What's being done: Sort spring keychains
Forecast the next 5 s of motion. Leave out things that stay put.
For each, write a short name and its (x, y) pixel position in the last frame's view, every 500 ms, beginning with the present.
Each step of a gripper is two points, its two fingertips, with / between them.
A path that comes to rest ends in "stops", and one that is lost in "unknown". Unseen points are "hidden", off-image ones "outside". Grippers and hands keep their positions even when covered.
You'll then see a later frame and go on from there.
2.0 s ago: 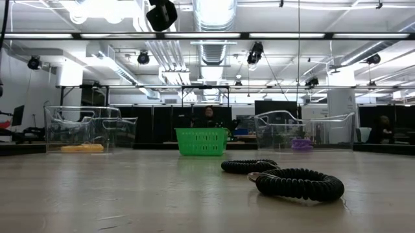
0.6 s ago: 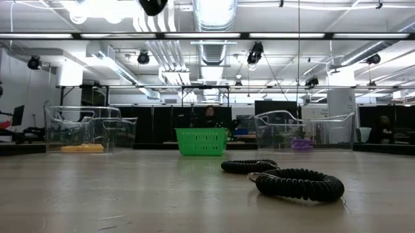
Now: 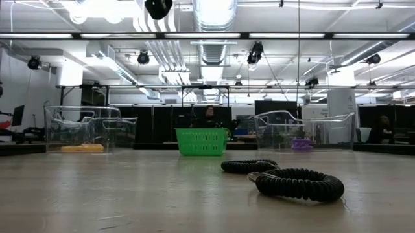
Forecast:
black spring keychain: hidden hidden hidden hidden hidden hidden (189, 47) (195, 76) (202, 112) (208, 140) (209, 149)
robot's left gripper: outside outside outside outside outside outside (187, 21)/(187, 21) (190, 85)/(190, 85) (198, 120)/(198, 120) (200, 124)/(202, 123) (204, 81)/(207, 78)

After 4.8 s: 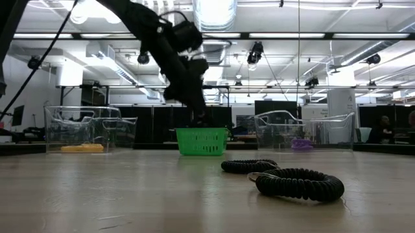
black spring keychain: (298, 184) (298, 184) (298, 184) (298, 184) (299, 184) (305, 184) (261, 85) (239, 28) (227, 14) (217, 8) (206, 2)
robot's left gripper: (200, 112)/(203, 109) (199, 29)/(201, 24) outside outside outside outside outside outside outside outside (211, 1)/outside
robot's right gripper: outside outside/(211, 5) (237, 42)/(249, 62) (291, 117)/(304, 131) (305, 167)/(314, 174) (315, 194)/(316, 194) (271, 91)/(271, 91) (247, 30)/(247, 30) (237, 8)/(237, 8) outside outside

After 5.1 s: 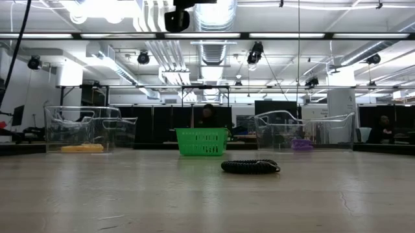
black spring keychain: (204, 1) (200, 44) (197, 87) (194, 124) (194, 140) (194, 149) stops
robot's left gripper: outside (208, 12)/(208, 11) (203, 64)/(204, 64) (194, 119)/(194, 119) (189, 123)/(193, 122) (185, 76)/(189, 72) (177, 12)/(180, 3) outside outside stops
robot's right gripper: outside outside/(235, 2) outside outside outside outside outside/(209, 12) (214, 57)/(233, 73) (250, 129)/(268, 135) (250, 158)/(266, 157) (269, 173)/(270, 172)

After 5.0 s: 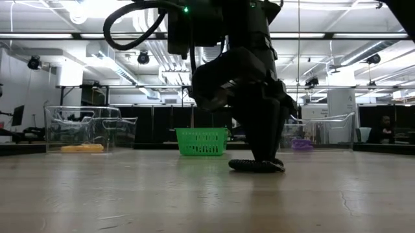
black spring keychain: (257, 166) (230, 51) (227, 17) (225, 3) (222, 1) (215, 7) (201, 42) (200, 89) (197, 130) (198, 146) (198, 146)
robot's left gripper: outside outside outside (197, 2)/outside (209, 1)/outside (210, 4)/(210, 3) (197, 32)/(198, 32) (195, 81)/(196, 81) (195, 127)/(196, 126) (196, 96)/(199, 93) (178, 8)/(179, 1)
robot's right gripper: (269, 173)/(270, 172) (240, 61)/(240, 61) (240, 12)/(240, 12) (226, 7)/(226, 7) (223, 7)/(223, 7) outside/(222, 5) outside outside outside outside outside

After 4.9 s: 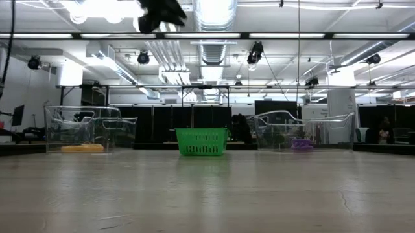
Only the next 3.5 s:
robot's left gripper: (183, 26)/(185, 20) outside outside outside (115, 1)/outside (112, 34)/(107, 27) (112, 40)/(108, 33) (112, 41)/(107, 34)
robot's right gripper: outside outside outside outside outside/(313, 13) (337, 18)/(323, 30) (341, 63)/(327, 74) (341, 67)/(326, 78)

